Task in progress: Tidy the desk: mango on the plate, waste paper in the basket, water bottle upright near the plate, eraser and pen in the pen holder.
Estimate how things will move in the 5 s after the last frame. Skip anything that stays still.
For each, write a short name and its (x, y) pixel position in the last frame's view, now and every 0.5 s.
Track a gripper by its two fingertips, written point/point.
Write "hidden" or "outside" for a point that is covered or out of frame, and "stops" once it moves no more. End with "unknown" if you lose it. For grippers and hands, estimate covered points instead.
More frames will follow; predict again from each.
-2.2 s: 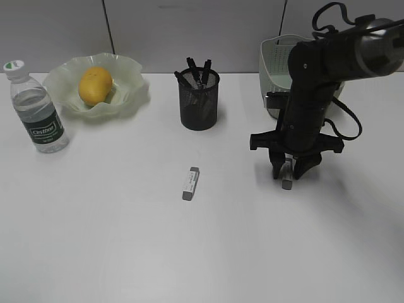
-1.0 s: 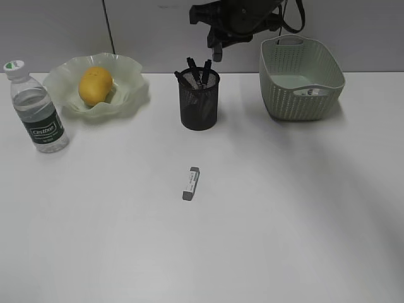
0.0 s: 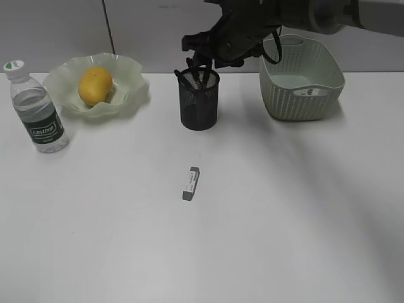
robot's left gripper: outside outside outside outside outside outside outside outside outside (120, 116)/(143, 120) (170, 164)/(193, 170)
robot's right gripper: (195, 63)/(214, 64) (202, 75)/(224, 73) (254, 84)/(278, 74) (307, 67)/(336, 60) outside outside outside stops

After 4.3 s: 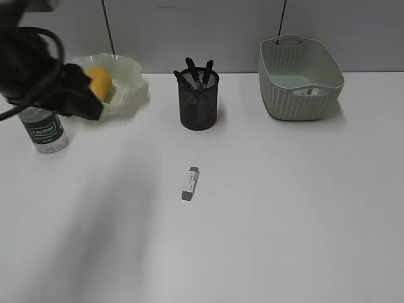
grey and white eraser: (191, 184) (191, 184) (191, 184) (186, 184) (184, 174) (201, 98) (205, 47) hidden hidden hidden hidden
robot's left gripper: (71, 107)/(95, 111) (164, 149)/(186, 155) (176, 167)/(198, 172) (180, 173)/(198, 179) (185, 175)/(193, 177) (203, 78)/(211, 80) (205, 35)/(213, 37) (197, 56)/(211, 60) (180, 59)/(201, 65) (194, 31)/(219, 35) (130, 39)/(156, 46)

